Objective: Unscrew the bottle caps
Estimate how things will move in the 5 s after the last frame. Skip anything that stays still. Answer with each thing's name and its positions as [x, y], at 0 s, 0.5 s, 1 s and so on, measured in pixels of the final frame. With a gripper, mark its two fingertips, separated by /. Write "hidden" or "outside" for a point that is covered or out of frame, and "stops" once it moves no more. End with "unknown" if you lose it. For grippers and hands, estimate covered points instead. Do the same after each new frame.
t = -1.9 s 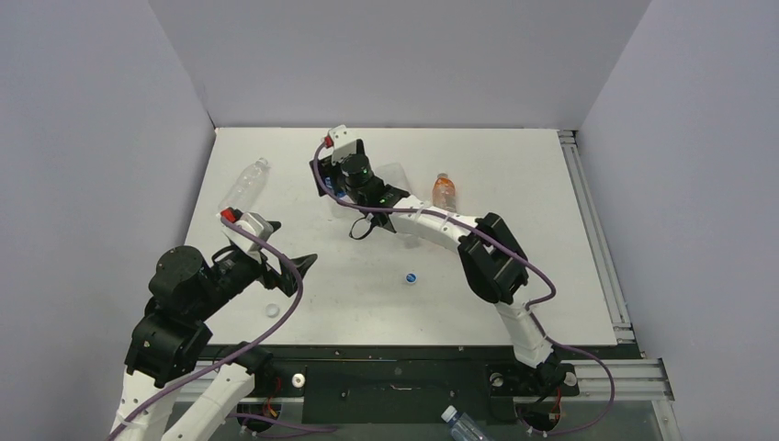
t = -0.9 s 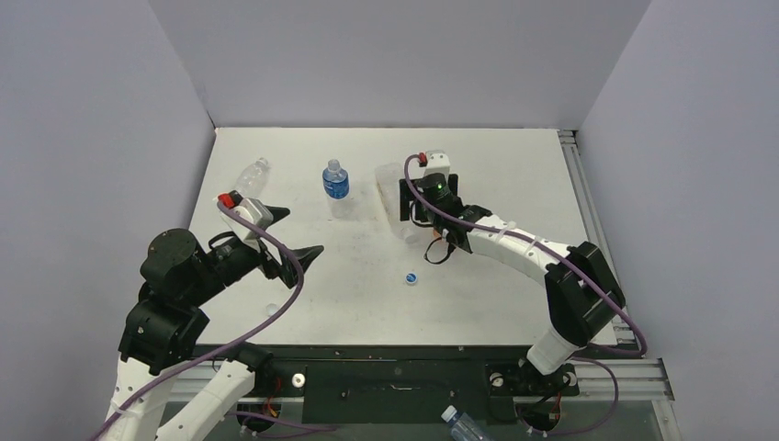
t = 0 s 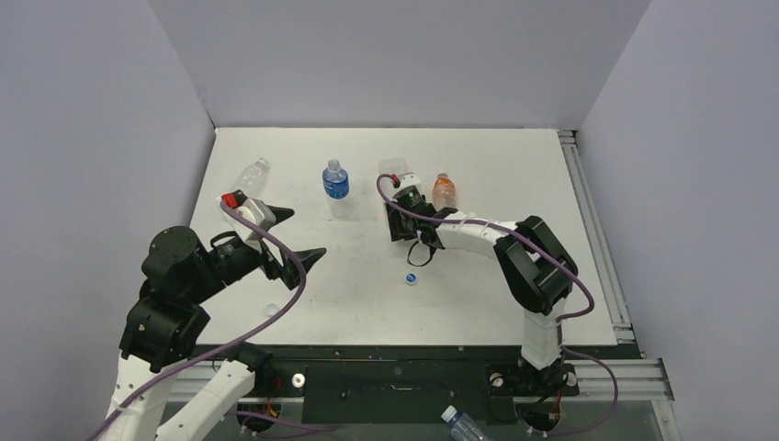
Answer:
large clear bottle with yellow label: [399, 196] [393, 201] [393, 201] [393, 201] [392, 200] [394, 190] [403, 180] [376, 162] [336, 233] [319, 246] [306, 251]
left gripper: [295, 212]/[326, 250] [296, 206]/[326, 252] [290, 203]/[321, 255] [290, 205]/[321, 256] [292, 207]/[322, 258] [292, 208]/[323, 259] [292, 207]/[321, 258] [297, 218]/[320, 264] [306, 238]/[319, 268] [312, 247]/[319, 276] [313, 239]/[314, 279]
right gripper: [394, 240]/[415, 236] [420, 216]/[439, 215] [412, 212]/[438, 211] [398, 236]/[422, 228] [396, 241]/[416, 235] [397, 235]/[415, 232] [406, 225]/[424, 222] [393, 214]/[411, 231] [371, 251]/[378, 280] [355, 253]/[365, 287] [337, 254]/[350, 289]

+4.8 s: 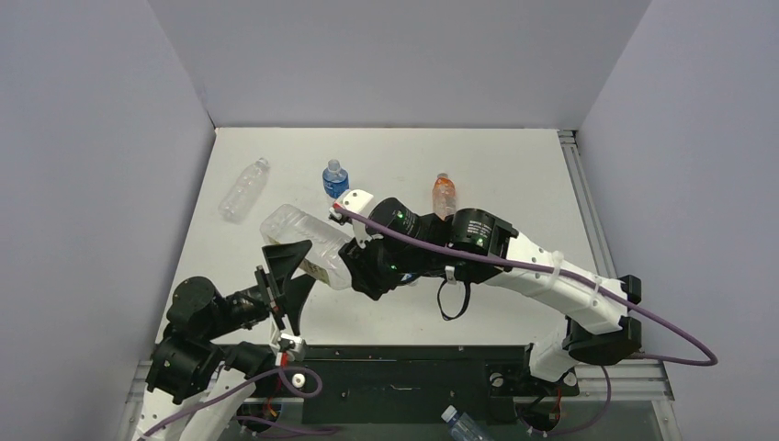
large clear bottle with yellow label: [310, 247] [296, 258] [293, 250] [299, 237] [304, 223] [304, 220] [306, 219] [313, 231] [314, 240] [313, 237] [312, 227]
wide white bottle cap: hidden hidden hidden hidden hidden hidden [309, 166] [318, 167] [321, 179] [323, 186] hidden
left gripper: [312, 241]/[316, 277] [315, 234]/[309, 284] [306, 223]/[309, 278] [297, 215]/[322, 260] [288, 207]/[334, 242] [287, 204]/[336, 238] [288, 201]/[338, 236] [290, 203]/[342, 245] [291, 210]/[340, 264] [292, 210]/[340, 261] [292, 204]/[341, 246]
right gripper: [342, 252]/[354, 287] [326, 258]/[342, 294] [321, 238]/[353, 290] [306, 208]/[335, 253] [290, 179]/[317, 216] [290, 173]/[318, 210] [299, 164]/[313, 196] [311, 153]/[293, 172] [310, 163]/[294, 199] [313, 165]/[301, 193] [306, 168]/[318, 192]

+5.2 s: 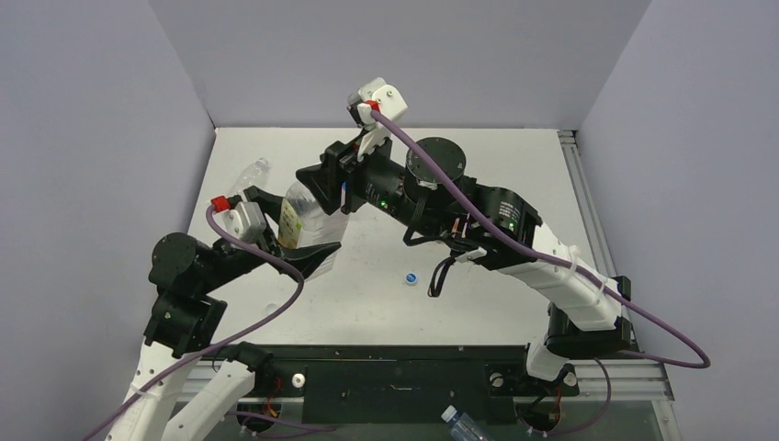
large clear bottle with yellow label: [312, 225] [317, 238] [316, 257] [313, 239] [311, 232] [312, 234] [319, 247] [319, 254] [310, 228] [307, 222] [311, 229]
wide white bottle cap: hidden [325, 182] [325, 198] [321, 188] hidden hidden hidden hidden hidden hidden [315, 172]
left gripper: [292, 203]/[341, 245] [295, 210]/[342, 261] [295, 222]/[337, 285] [294, 217]/[341, 259] [291, 215]/[339, 250] [293, 215]/[340, 251] [298, 219]/[344, 267] [295, 221]/[342, 279] [290, 209]/[339, 247] [288, 203]/[338, 239] [291, 208]/[342, 247]
right gripper: [297, 173]/[327, 212] [306, 171]/[308, 200] [305, 186]/[300, 216] [318, 171]/[307, 183] [289, 186]/[311, 213] [287, 186]/[312, 217] [298, 181]/[284, 203] [301, 171]/[287, 213] [301, 173]/[326, 214] [292, 174]/[323, 212] [308, 161]/[295, 183]

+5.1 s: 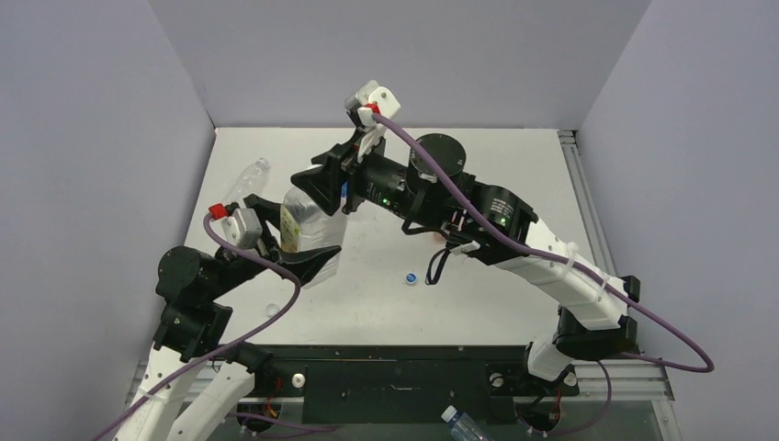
large clear bottle with yellow label: [312, 230] [315, 256] [317, 247] [313, 228] [312, 224] [314, 227] [312, 235] stops
wide white bottle cap: [315, 172] [320, 205] [325, 195] hidden hidden hidden hidden hidden hidden hidden hidden
left gripper: [291, 208]/[342, 249] [294, 225]/[338, 287] [295, 217]/[340, 274] [292, 206]/[343, 248] [293, 205]/[342, 245] [294, 209]/[342, 250] [293, 215]/[339, 258] stops
right gripper: [310, 160]/[291, 179] [303, 191]/[299, 225] [319, 167]/[309, 216] [286, 175]/[320, 220] [295, 170]/[325, 209] [338, 164]/[367, 201] [409, 198]/[430, 223] [418, 279]/[438, 281] [410, 287]/[439, 287] [395, 277]/[432, 280] [366, 241]/[381, 255]

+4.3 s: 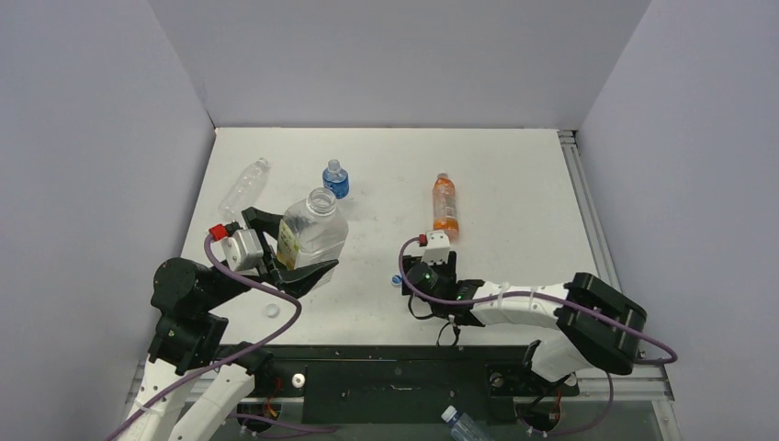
large clear bottle with yellow label: [312, 239] [313, 240] [314, 240] [316, 241] [364, 225] [385, 212] [385, 201] [386, 191] stops
left gripper: [293, 218]/[338, 261] [295, 218]/[340, 261] [297, 218]/[342, 262] [299, 218]/[344, 263] [303, 223]/[336, 264] [303, 229]/[331, 268] [300, 235]/[329, 274] [298, 240]/[327, 279] [298, 241]/[327, 280] [296, 237]/[325, 277] [298, 233]/[327, 274]
right gripper: [405, 289]/[449, 289] [376, 253]/[398, 263] [346, 217]/[347, 238] [320, 186]/[303, 214] [353, 181]/[362, 208] [369, 178]/[390, 198] [372, 175]/[393, 184] [374, 173]/[399, 171] [375, 167]/[418, 163] [422, 131]/[476, 134] [433, 157]/[480, 160]

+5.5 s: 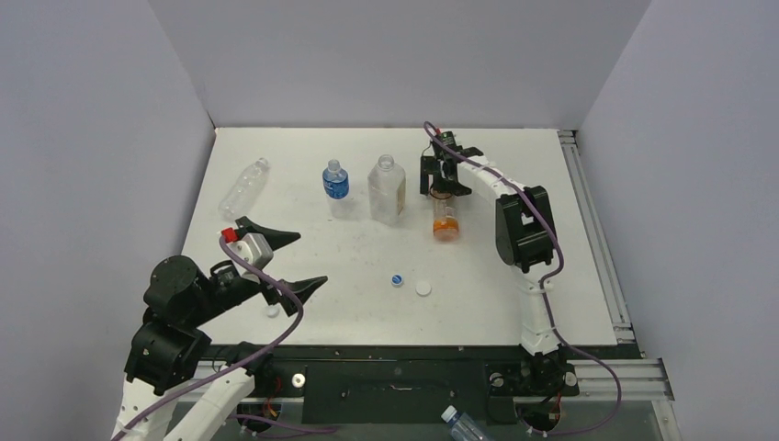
orange drink bottle: [446, 207] [432, 205] [418, 203] [372, 215] [331, 228] [323, 229] [323, 237] [323, 238] [319, 243] [315, 248] [312, 249]
left gripper: [301, 235]/[327, 278] [316, 229]/[338, 269] [330, 222]/[348, 261] [336, 225]/[347, 267] [329, 227]/[346, 276] [323, 228]/[341, 262] [311, 229]/[340, 258] [310, 229]/[341, 257] [309, 228]/[336, 259] [308, 227]/[331, 262] [307, 225]/[327, 261]
right gripper: [424, 194]/[467, 192] [408, 185]/[439, 202] [393, 177]/[411, 212] [374, 180]/[352, 209] [347, 188]/[310, 217] [338, 190]/[301, 220] [360, 154]/[323, 186] [332, 181]/[303, 212] [327, 188]/[300, 217] stops

